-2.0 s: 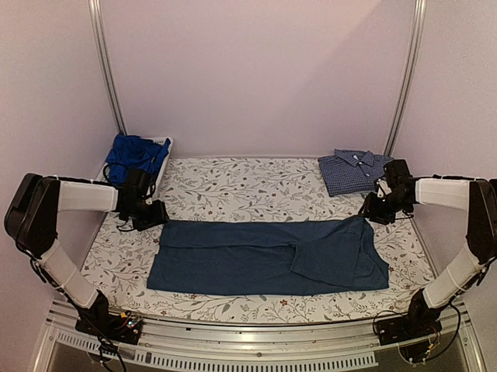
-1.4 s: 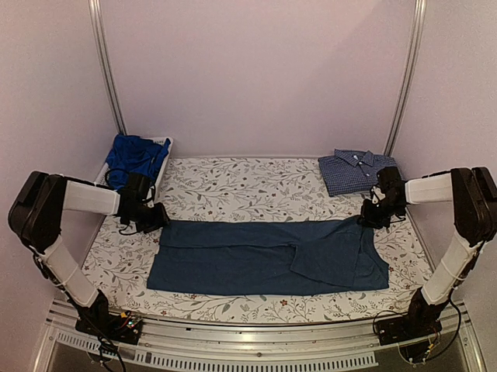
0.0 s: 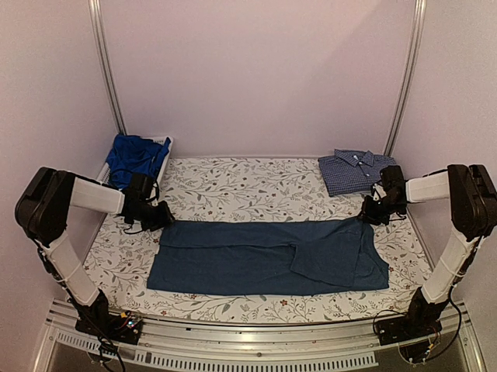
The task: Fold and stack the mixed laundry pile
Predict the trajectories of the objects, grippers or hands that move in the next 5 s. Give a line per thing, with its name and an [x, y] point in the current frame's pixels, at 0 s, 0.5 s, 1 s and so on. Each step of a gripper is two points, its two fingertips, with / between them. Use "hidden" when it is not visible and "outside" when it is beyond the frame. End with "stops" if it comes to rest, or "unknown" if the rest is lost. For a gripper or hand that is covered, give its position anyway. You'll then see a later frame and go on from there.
dark blue T-shirt: [269, 257] [268, 255] [268, 253] [268, 251] [256, 249] [230, 246] [224, 239] [219, 235] [221, 234] [228, 231] [230, 230]
robot's left gripper: [166, 224]/[174, 220] [164, 225]/[164, 225] [152, 225]/[165, 219] [197, 216]/[211, 216] [169, 227]/[182, 225] [149, 233]/[162, 228] [132, 230]/[145, 224] [138, 225]/[151, 219] [151, 220]/[166, 217] [160, 224]/[174, 223] [197, 256]/[205, 259]
robot's right gripper: [358, 217]/[362, 219] [365, 216]/[366, 216] [359, 203]/[367, 207] [338, 209]/[349, 212] [325, 235]/[338, 238] [303, 250]/[314, 251] [296, 214]/[306, 214] [291, 203]/[303, 202] [302, 212]/[314, 212] [305, 187]/[315, 187] [305, 185]/[317, 184]

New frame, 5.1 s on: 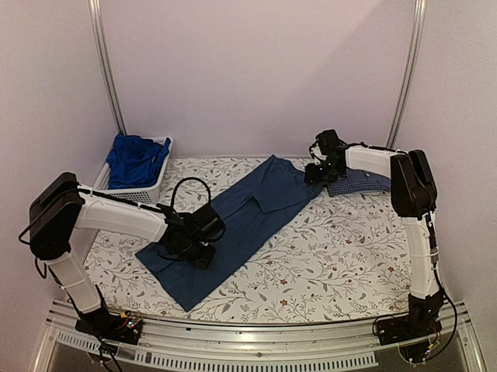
dark blue T-shirt: [230, 230] [256, 249] [263, 255] [265, 253] [274, 238] [276, 232] [276, 232] [276, 232] [276, 232] [277, 234] [278, 238]
robot's left gripper: [199, 258]/[207, 261] [249, 282]/[254, 286] [251, 248]/[259, 252] [219, 227]/[227, 228] [204, 214]/[211, 214] [199, 213]/[214, 213] [209, 261]/[220, 261] [206, 291]/[216, 291] [220, 296]/[228, 296] [224, 298]/[225, 298] [227, 303]/[227, 303]
robot's right gripper: [305, 181]/[319, 180] [311, 176]/[325, 176] [302, 195]/[313, 195] [296, 198]/[304, 197] [297, 181]/[304, 180] [304, 177]/[318, 177] [308, 215]/[323, 216] [305, 288]/[321, 289] [307, 303]/[321, 305] [306, 308]/[310, 309] [311, 316]/[312, 316]

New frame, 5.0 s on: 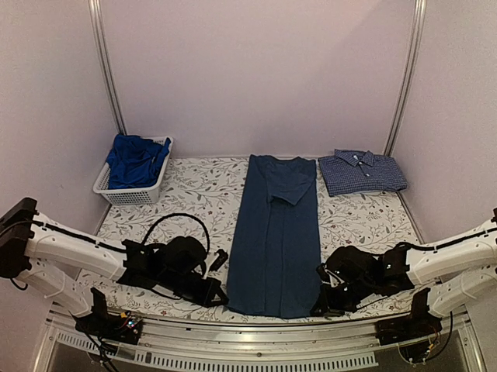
dark blue T-shirt: [278, 239] [280, 216] [280, 204] stops
robot's left gripper: [227, 302]/[227, 302] [243, 241]/[243, 241] [244, 209]/[244, 209] [246, 203]/[246, 203] [243, 194]/[243, 194] [233, 196]/[243, 194] [236, 193]/[244, 192] [256, 195]/[262, 195] [244, 190]/[253, 188] [249, 202]/[259, 201] [254, 238]/[262, 238]
robot's right gripper: [312, 313]/[313, 313] [316, 251]/[317, 251] [313, 211]/[314, 211] [310, 208]/[311, 208] [310, 200]/[312, 200] [307, 196]/[320, 200] [300, 199]/[309, 201] [292, 204]/[299, 206] [299, 193]/[307, 195] [283, 204]/[292, 207] [287, 232]/[295, 236]

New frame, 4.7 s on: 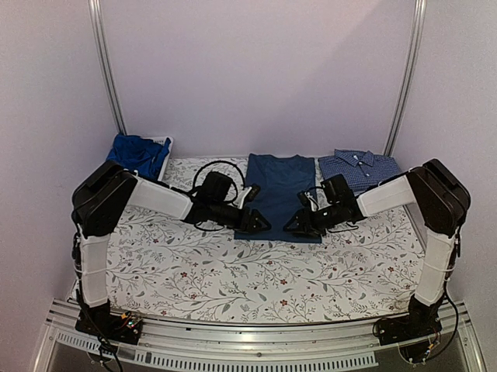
dark blue T-shirt: [280, 199] [280, 205] [280, 207] [280, 207] [277, 207] [257, 227] [253, 238] stops
robot's left gripper: [260, 227]/[269, 227] [251, 247]/[260, 248] [239, 195]/[249, 194] [239, 197]/[247, 195] [239, 201]/[239, 201] [220, 216]/[220, 216] [195, 229]/[206, 227] [186, 277]/[197, 276] [191, 284]/[200, 283] [196, 286]/[203, 284] [195, 287]/[202, 286]
robot's right gripper: [284, 229]/[293, 233] [287, 238]/[295, 242] [304, 203]/[314, 208] [305, 204]/[316, 207] [300, 204]/[310, 207] [278, 231]/[288, 234] [291, 246]/[304, 250] [277, 303]/[290, 304] [284, 298]/[298, 301] [279, 294]/[291, 297] [285, 291]/[294, 293]

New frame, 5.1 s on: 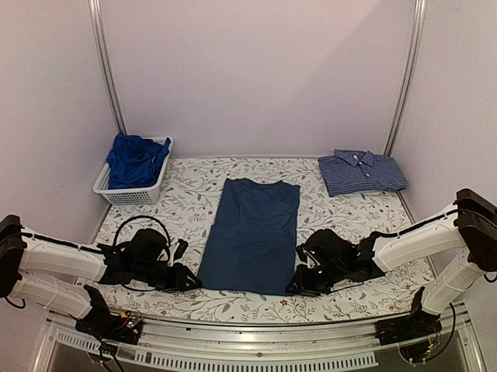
dark blue T-shirt: [253, 238] [253, 238] [255, 239] [256, 233] [257, 225] [259, 215] [258, 221] [257, 240] [256, 241] [261, 239] [262, 231]
robot's left gripper: [195, 288]/[201, 286] [196, 291]/[196, 291] [195, 291]/[201, 290] [202, 294]/[202, 294] [209, 256]/[209, 256] [214, 205]/[214, 205] [222, 215]/[222, 215] [215, 235]/[215, 235] [216, 208]/[216, 208] [222, 211]/[222, 211] [221, 204]/[224, 203]
robot's right gripper: [287, 292]/[292, 293] [291, 294]/[291, 294] [293, 295]/[293, 295] [295, 297]/[295, 297] [308, 272]/[308, 272] [301, 201]/[301, 201] [292, 210]/[292, 210] [299, 250]/[299, 250] [304, 220]/[305, 220] [308, 221]/[309, 221] [307, 207]/[312, 209]

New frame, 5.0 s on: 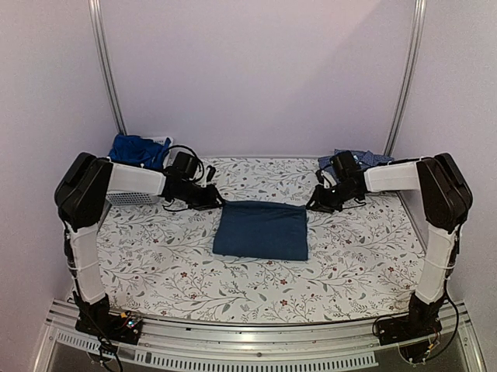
robot's left gripper: [219, 205]/[224, 204] [208, 187]/[221, 184] [217, 201]/[228, 199] [211, 204]/[222, 201] [221, 205]/[228, 202] [227, 199]/[227, 199] [233, 195]/[233, 195] [222, 199]/[232, 196] [240, 209]/[250, 209] [239, 237]/[249, 234] [234, 221]/[244, 218]
robot's right gripper: [307, 207]/[312, 209] [301, 190]/[314, 194] [285, 205]/[297, 208] [300, 203]/[312, 204] [296, 203]/[303, 203] [303, 203]/[303, 203] [308, 203]/[309, 203] [307, 199]/[316, 201] [274, 200]/[287, 201] [271, 235]/[281, 241] [279, 232]/[289, 237]

